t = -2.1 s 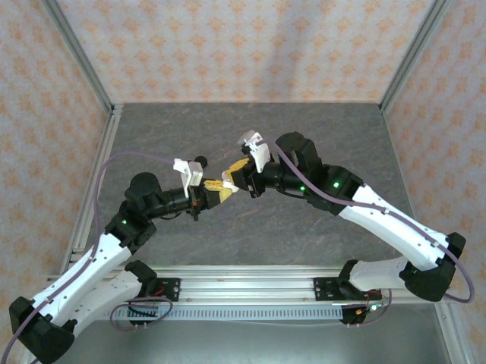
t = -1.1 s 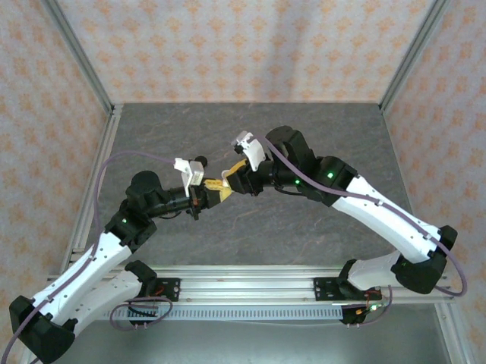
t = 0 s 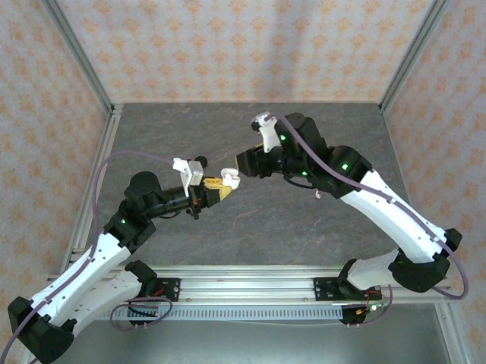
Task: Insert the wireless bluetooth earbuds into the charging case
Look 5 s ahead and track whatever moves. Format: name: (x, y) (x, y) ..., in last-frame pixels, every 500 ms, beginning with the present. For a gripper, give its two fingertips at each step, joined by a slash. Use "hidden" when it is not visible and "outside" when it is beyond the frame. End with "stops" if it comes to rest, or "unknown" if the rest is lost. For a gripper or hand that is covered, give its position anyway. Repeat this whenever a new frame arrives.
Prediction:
white charging case: (230, 179) (229, 179) (229, 181) (229, 183) (229, 184) (229, 185) (226, 186) stops
white earbud: (317, 195) (317, 195) (317, 195) (317, 195) (317, 195) (301, 204) (295, 207) (295, 207) (294, 205) stops
robot's left gripper: (228, 185)/(228, 186) (227, 186)/(227, 186) (227, 188)/(227, 189) (227, 190)/(227, 191) (227, 191)/(227, 191) (227, 191)/(227, 191) (224, 193)/(224, 193) stops
robot's right gripper: (238, 158)/(250, 152) (284, 156)/(296, 158) (318, 179)/(328, 184) (329, 192)/(332, 194) (325, 194)/(328, 195) (299, 198)/(302, 200) (277, 197)/(281, 199) (293, 204)/(302, 209) (291, 203)/(299, 208) (287, 193)/(295, 197) (291, 197)/(299, 200)

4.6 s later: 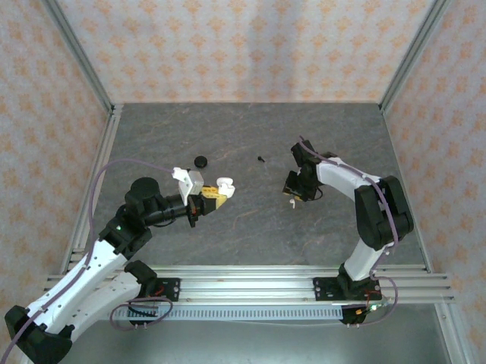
white charging case: (226, 188) (226, 188) (226, 189) (226, 189) (226, 185) (225, 178) (224, 170) stops
white earbud: (223, 186) (224, 186) (224, 187) (224, 187) (223, 183) (222, 176) (221, 168) stops
white earbud: (292, 203) (293, 204) (294, 204) (292, 200) (282, 176) (264, 166) (244, 161) (233, 161) (231, 162) stops
robot's left gripper: (223, 194)/(223, 195) (224, 195)/(225, 195) (224, 195)/(225, 195) (224, 195)/(225, 195) (224, 193)/(224, 193) (224, 186)/(224, 186) (223, 177)/(223, 178) (224, 174)/(225, 174) stops
robot's right gripper: (288, 193)/(296, 197) (290, 198)/(298, 200) (291, 201)/(297, 203) (290, 199)/(293, 199) (284, 172)/(286, 172) (261, 145)/(264, 145) (241, 151)/(244, 149) (233, 154)/(236, 152) (231, 156)/(234, 154) (230, 158)/(233, 156) (228, 163)/(232, 160)

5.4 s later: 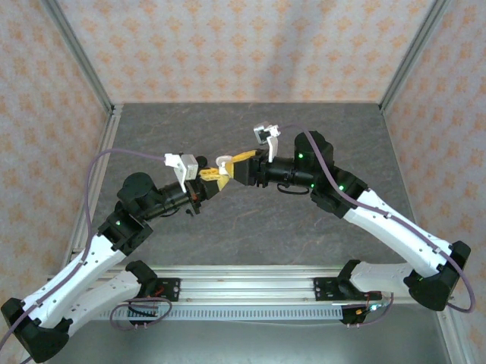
robot's left gripper: (225, 174)/(225, 174) (222, 174)/(223, 174) (221, 173)/(221, 174) (220, 168)/(220, 168) (224, 167)/(224, 167) (225, 166)/(225, 167) (225, 163)/(228, 169) (229, 160)/(233, 167) (232, 164)/(233, 165) (229, 166)/(230, 168) (229, 178)/(230, 179)
robot's right gripper: (227, 166)/(232, 161) (231, 164)/(242, 158) (232, 158)/(242, 155) (223, 153)/(231, 156) (220, 152)/(226, 156) (220, 153)/(223, 154) (221, 153)/(223, 153) (224, 154)/(226, 153) (224, 155)/(227, 154) (231, 155)/(239, 154) (239, 152)/(246, 153)

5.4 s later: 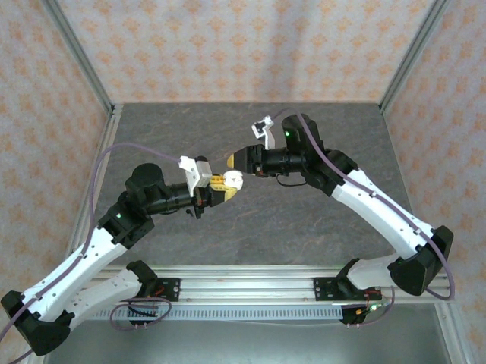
white charging case: (233, 180) (234, 174) (235, 167) (238, 164) (243, 161) hidden hidden (238, 160) stops
robot's left gripper: (233, 184)/(233, 186) (233, 179)/(234, 181) (235, 174)/(235, 175) (238, 161)/(239, 162) (242, 155)/(243, 156) (239, 163)/(245, 163) (223, 151)/(237, 153) (187, 147)/(204, 145) (190, 161)/(207, 160) (193, 163)/(207, 163) (194, 167)/(204, 168)
robot's right gripper: (228, 164)/(235, 166) (233, 174)/(239, 173) (239, 174)/(248, 171) (285, 144)/(303, 144) (297, 151)/(312, 159) (295, 151)/(306, 158) (294, 150)/(304, 157) (270, 160)/(280, 166) (263, 160)/(272, 166) stops

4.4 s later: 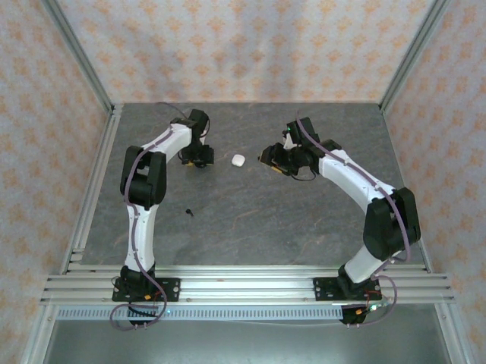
round black charging case: (200, 162) (198, 164) hidden (238, 168) (240, 168) (240, 167) (239, 167) (246, 165) (244, 172) stops
robot's left gripper: (193, 163)/(208, 163) (193, 166)/(204, 166) (202, 168)/(211, 169) (232, 163)/(239, 170) (239, 165)/(245, 175) (239, 165)/(245, 175) (236, 161)/(244, 175) (222, 147)/(232, 163) (233, 163)/(235, 177) (243, 171)/(242, 181) (243, 173)/(242, 182)
robot's right gripper: (262, 161)/(272, 166) (262, 161)/(272, 166) (262, 161)/(271, 167) (260, 153)/(268, 159) (240, 161)/(250, 166) (239, 168)/(249, 172) (240, 168)/(243, 169) (249, 158)/(252, 157) (246, 173)/(248, 172) stops

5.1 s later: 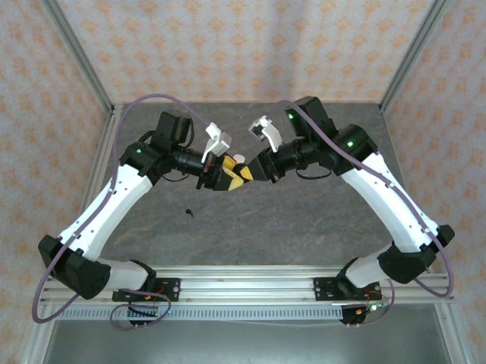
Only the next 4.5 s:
round black charging case: (241, 173) (239, 171) (236, 170) (222, 168) (205, 169) (175, 184) (171, 185) (172, 187) (178, 183) (185, 180)
black earbud: (189, 212) (189, 212) (189, 212) (189, 212) (189, 212) (189, 212) (189, 212) (190, 212) (213, 210) (237, 208)
robot's left gripper: (243, 174)/(242, 182) (241, 177)/(241, 179) (235, 176)/(235, 178) (231, 173)/(232, 175) (204, 172)/(205, 174) (177, 189)/(178, 191) (171, 191)/(173, 193) (171, 192)/(173, 193) (173, 191)/(175, 192) (181, 188)/(183, 189)
robot's right gripper: (245, 172)/(247, 171) (244, 171)/(246, 170) (241, 166)/(247, 162) (244, 159)/(252, 157) (236, 163)/(244, 164) (186, 195)/(193, 194) (185, 206)/(193, 204) (185, 211)/(192, 208) (189, 213)/(193, 211) (222, 209)/(224, 208)

